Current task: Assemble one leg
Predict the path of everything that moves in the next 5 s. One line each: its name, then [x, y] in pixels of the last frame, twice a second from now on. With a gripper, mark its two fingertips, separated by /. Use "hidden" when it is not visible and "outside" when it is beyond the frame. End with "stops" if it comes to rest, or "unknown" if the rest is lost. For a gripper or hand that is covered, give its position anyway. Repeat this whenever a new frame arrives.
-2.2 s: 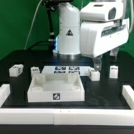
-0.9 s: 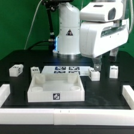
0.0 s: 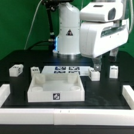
white square tabletop: [56, 88] [56, 88] [56, 88] [56, 88] [56, 88] [56, 88] [56, 88] [56, 88] [56, 88] [56, 88] [71, 93]
gripper: [100, 69]/[110, 63] [100, 69]/[110, 63] [94, 66]/[100, 61] [84, 68]/[89, 62] [73, 73]/[72, 66] [66, 74]/[66, 67] [62, 77]/[62, 70] [62, 82]/[62, 74] [62, 78]/[62, 77] [62, 78]/[62, 77] [72, 82]/[72, 82]

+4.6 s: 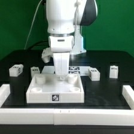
white square tabletop: [56, 88] [75, 94] [91, 96] [101, 97] stops
gripper: [62, 78]/[62, 78] [76, 84]/[76, 83] [98, 87]/[98, 86] [102, 87]/[101, 86] [102, 90]/[100, 83] [101, 87]/[99, 80] [99, 70]/[100, 65] [94, 69]/[104, 65] [101, 67]/[118, 66] [105, 66]/[123, 66] [104, 66]/[122, 66]

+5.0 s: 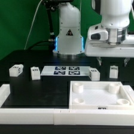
white table leg: [114, 72] [114, 72] [114, 72] [114, 72] [114, 72] [113, 68] [115, 58] [114, 55] [114, 55] [115, 58] [120, 63]
gripper: [104, 66]/[122, 66] [105, 65]/[122, 65] [104, 68]/[121, 68] [105, 71]/[122, 71] [109, 71]/[116, 71] [109, 71]/[117, 71] [112, 51]/[120, 50] [112, 55]/[120, 54] [109, 53]/[118, 52] [111, 56]/[120, 55] [113, 61]/[123, 60]

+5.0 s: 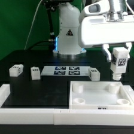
white table leg: [120, 63] [119, 66] [121, 75] [124, 84] [125, 87] stops
gripper: [113, 61]/[123, 60] [113, 63]/[123, 62] [113, 75]/[124, 74] [118, 83]/[128, 82] [118, 86]/[128, 85] [119, 87]/[130, 86] [112, 88]/outside [113, 76]/outside [114, 80]/outside [113, 82]/outside [119, 81]/[130, 79]

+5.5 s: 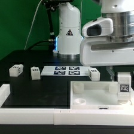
gripper: [118, 81]/[130, 81] [121, 80]/[131, 83] [117, 78]/outside [112, 82]/outside [112, 84]/outside [119, 83]/[130, 82] [120, 82]/[131, 85] [119, 81]/[133, 87] [116, 82]/outside [114, 85]/outside [117, 85]/[133, 83]

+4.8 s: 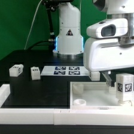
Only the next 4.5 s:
white table leg: [125, 89] [126, 90] [126, 90] [127, 91] stops
gripper: [114, 86]/outside [120, 86]/[132, 85] [121, 86]/[131, 89] [119, 84]/[133, 90] [116, 85]/outside [114, 87]/outside [115, 88]/[133, 85] [121, 87]/[133, 89] [124, 86]/[132, 90] [118, 83]/outside

